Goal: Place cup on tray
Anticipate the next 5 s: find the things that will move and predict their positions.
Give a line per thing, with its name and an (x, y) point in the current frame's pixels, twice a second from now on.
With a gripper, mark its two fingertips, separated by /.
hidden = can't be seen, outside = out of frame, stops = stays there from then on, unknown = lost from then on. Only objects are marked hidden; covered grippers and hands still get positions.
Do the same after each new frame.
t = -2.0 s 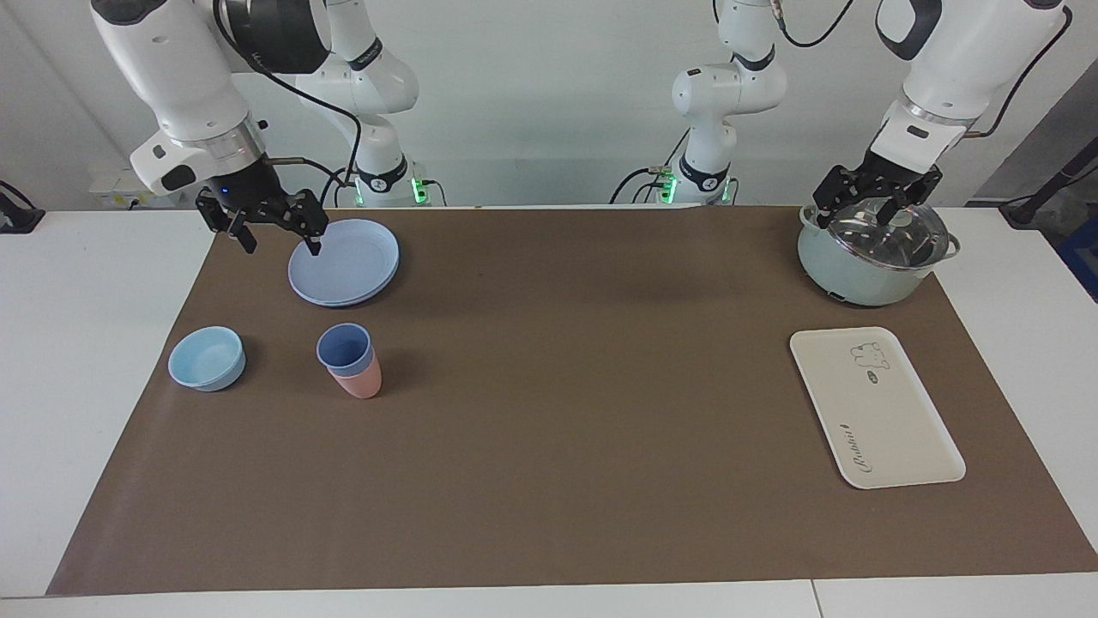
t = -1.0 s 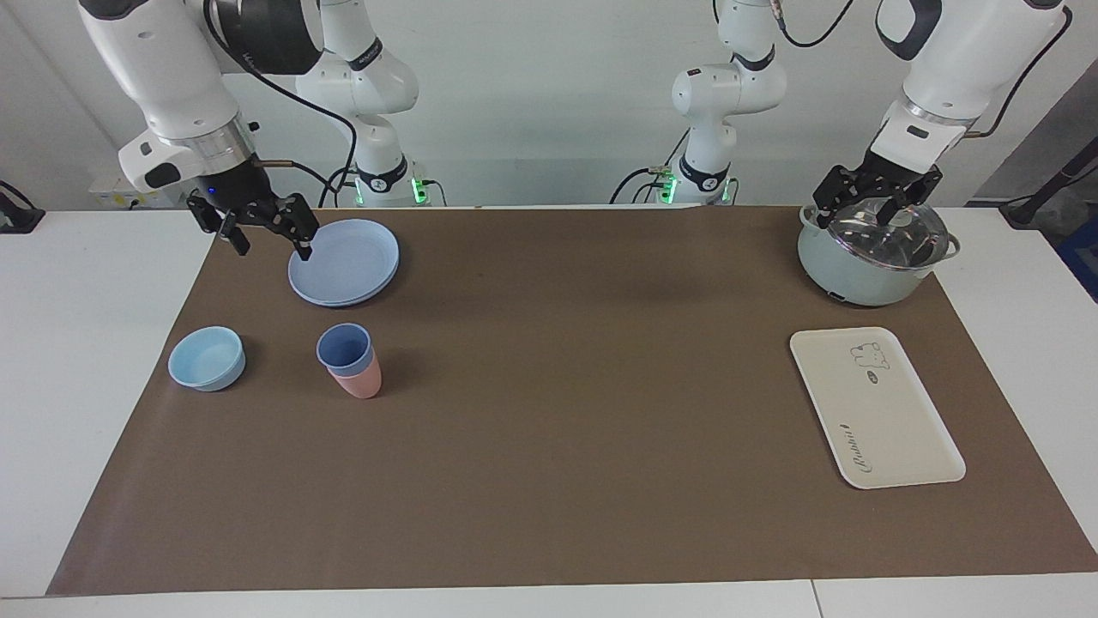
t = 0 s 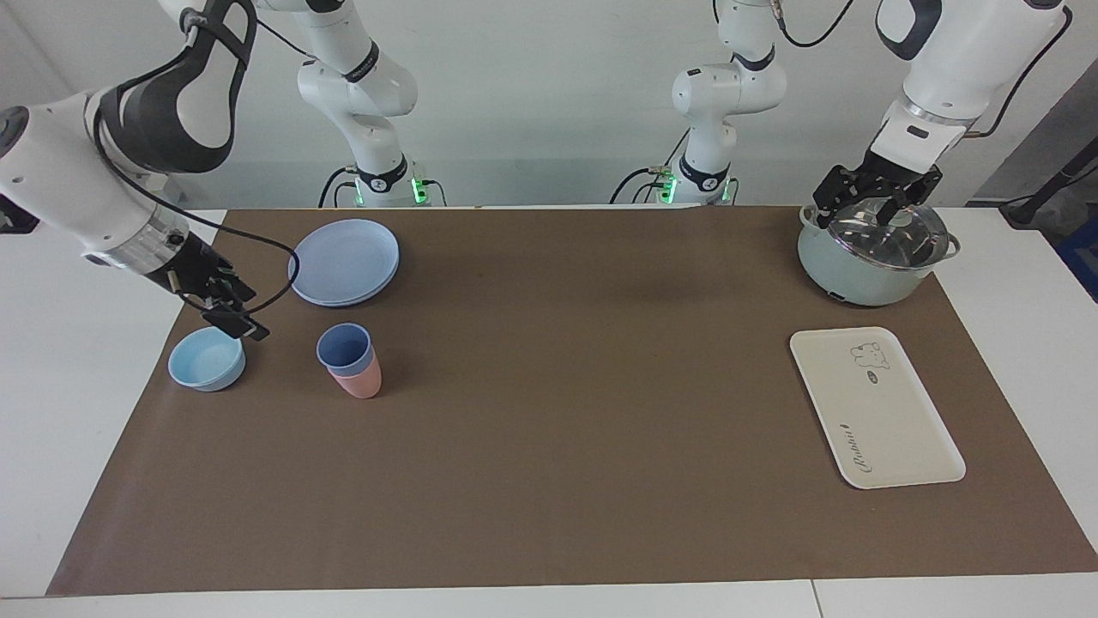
blue cup: (348, 357) (348, 357) (348, 357) (348, 357) (348, 357) (355, 354) (378, 344) (418, 321) (473, 292) (526, 279) (548, 278)
pink cup: (353, 367) (353, 367) (353, 367) (353, 367) (353, 367) (358, 366) (377, 359) (414, 339) (468, 313) (518, 301) (538, 300)
robot's left gripper: (825, 223)/(881, 219) (825, 223)/(881, 219) (825, 223)/(881, 219) (825, 223)/(881, 219) (825, 223)/(881, 219) (825, 223)/(881, 219) (825, 227)/(883, 225) (822, 228)/(881, 227) (785, 230)/(835, 231) (632, 229)/(678, 230) (597, 254)/(634, 255)
robot's right gripper: (251, 299)/(263, 334) (280, 347)/(285, 387) (305, 372)/(306, 413) (338, 367)/(341, 407) (348, 362)/(350, 402) (361, 356)/(364, 394) (385, 352)/(387, 384) (416, 331)/(420, 363) (468, 300)/(474, 334) (535, 292)/(538, 327) (543, 291)/(545, 326)

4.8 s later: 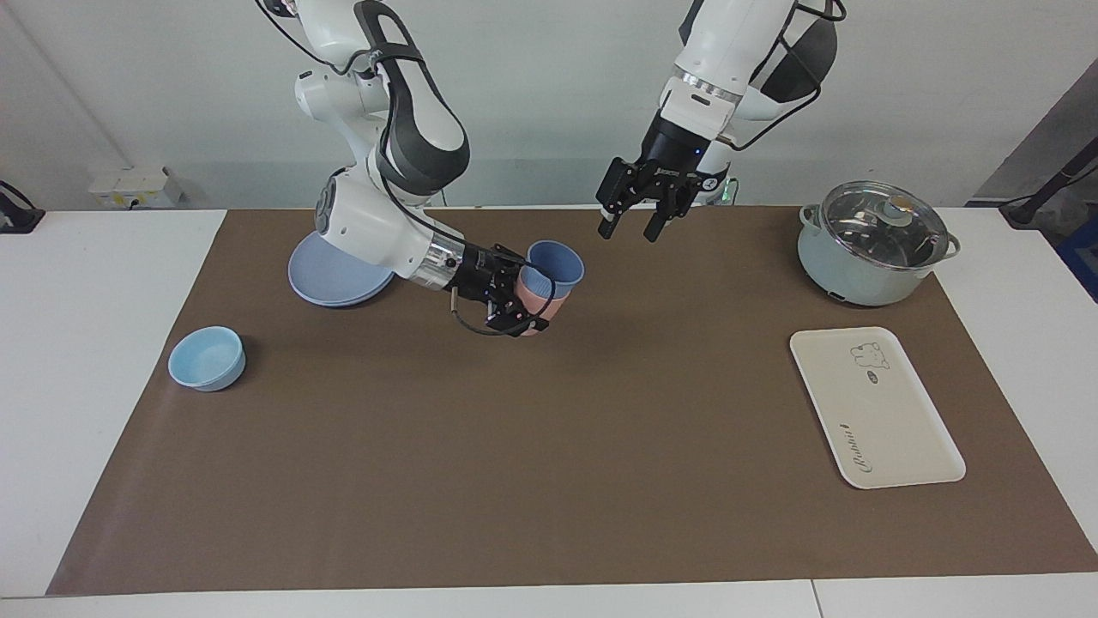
blue cup: (549, 278) (547, 278) (546, 280) (550, 279) (656, 239) (790, 276) (869, 340) (883, 366) (873, 373) stops
pink cup: (539, 299) (537, 300) (535, 304) (532, 308) (498, 316) (429, 330) (392, 348) (371, 363) (363, 371) stops
robot's left gripper: (606, 235)/(648, 238) (570, 271)/(606, 273) (562, 284)/(577, 284) (570, 276)/(573, 276) (667, 208)/(670, 208) (827, 270)/(829, 270) (919, 349)/(921, 348) (902, 362)/(903, 361) (902, 358)/(930, 349) (851, 288)/(906, 287) (769, 261)/(826, 266)
robot's right gripper: (544, 290)/(547, 325) (542, 294)/(543, 329) (541, 294)/(542, 329) (540, 296)/(539, 332) (527, 302)/(522, 340) (447, 323)/(434, 363) (404, 345)/(392, 382) (384, 362)/(372, 397) (386, 364)/(375, 398) (385, 360)/(373, 398) (365, 370)/(352, 409)

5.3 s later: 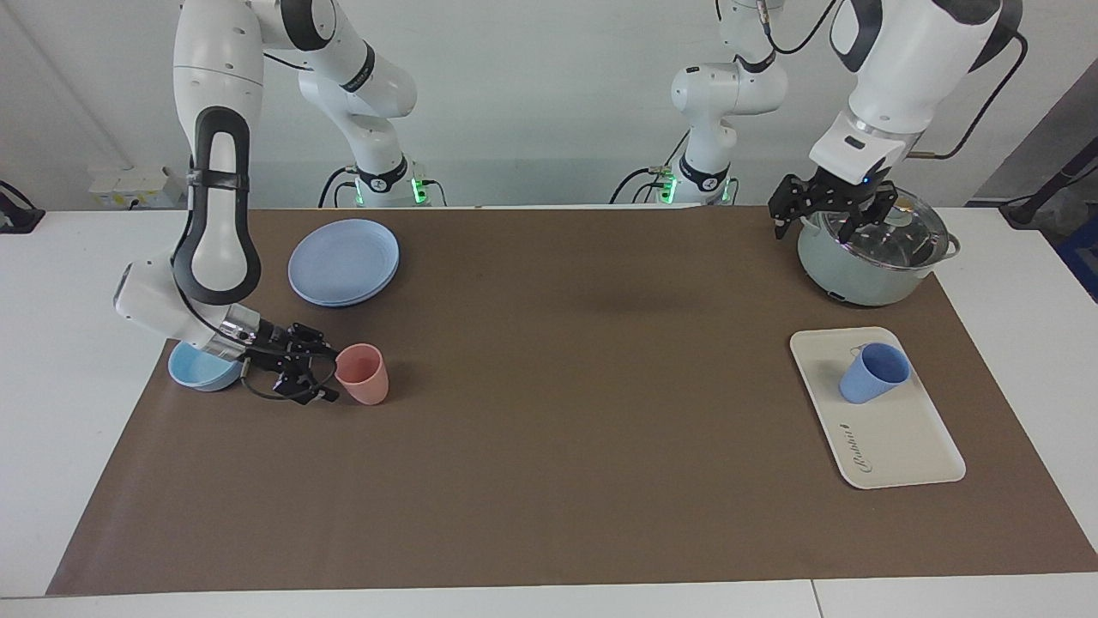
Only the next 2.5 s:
robot's left gripper: (781, 235)/(840, 238) (816, 219)/(876, 220) (818, 226)/(877, 226) stops
robot's right gripper: (342, 362)/(338, 397) (307, 326)/(331, 348) (307, 281)/(354, 287) (294, 256)/(353, 256) (268, 239)/(333, 237) (238, 234)/(303, 235)

